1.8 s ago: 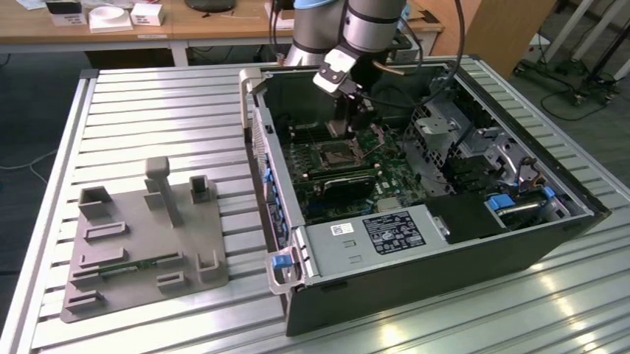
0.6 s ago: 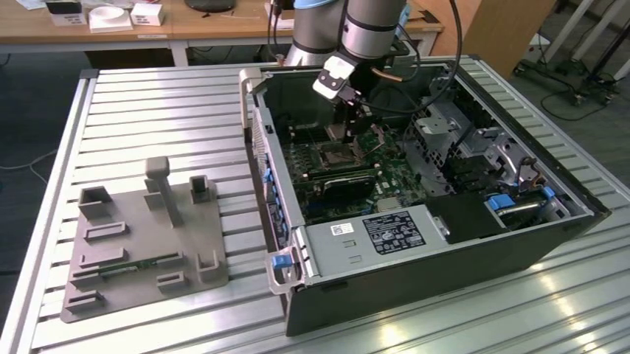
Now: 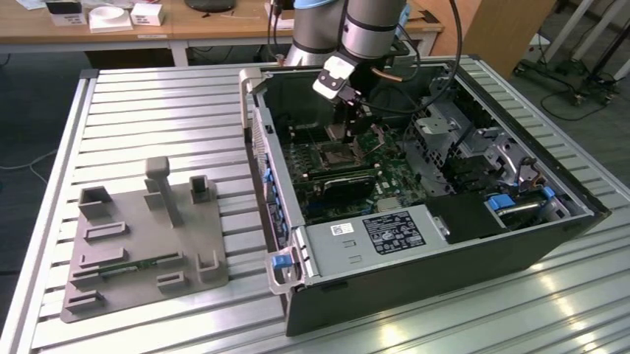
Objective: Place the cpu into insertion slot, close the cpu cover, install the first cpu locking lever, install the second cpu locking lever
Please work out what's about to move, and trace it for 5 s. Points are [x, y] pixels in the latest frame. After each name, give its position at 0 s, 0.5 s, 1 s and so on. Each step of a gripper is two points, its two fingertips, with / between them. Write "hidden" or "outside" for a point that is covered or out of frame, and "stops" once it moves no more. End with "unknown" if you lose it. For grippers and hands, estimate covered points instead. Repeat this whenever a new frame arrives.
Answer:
square silver CPU: [341, 132] [340, 133] [339, 136] [339, 139] [338, 142] [338, 144] stops
gripper: [349, 142]/[340, 127] [348, 143]/[340, 127] [348, 146]/[340, 130] [347, 149]/[339, 133] [346, 152]/[339, 137] [345, 155]/[338, 139] stops

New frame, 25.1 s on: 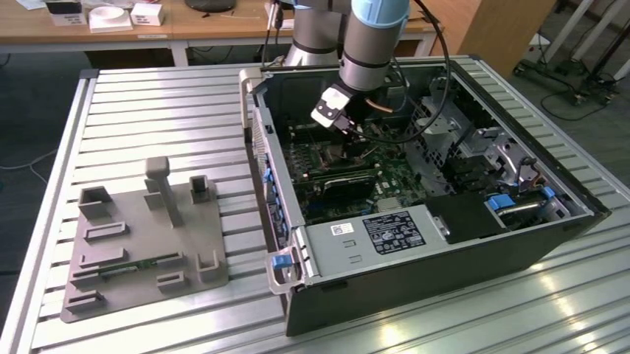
gripper: [346, 162]/[339, 147] [346, 163]/[339, 146] [346, 163]/[338, 145] [347, 161]/[339, 143] [348, 157]/[340, 139] [347, 153]/[342, 142] [345, 149]/[343, 145] stops

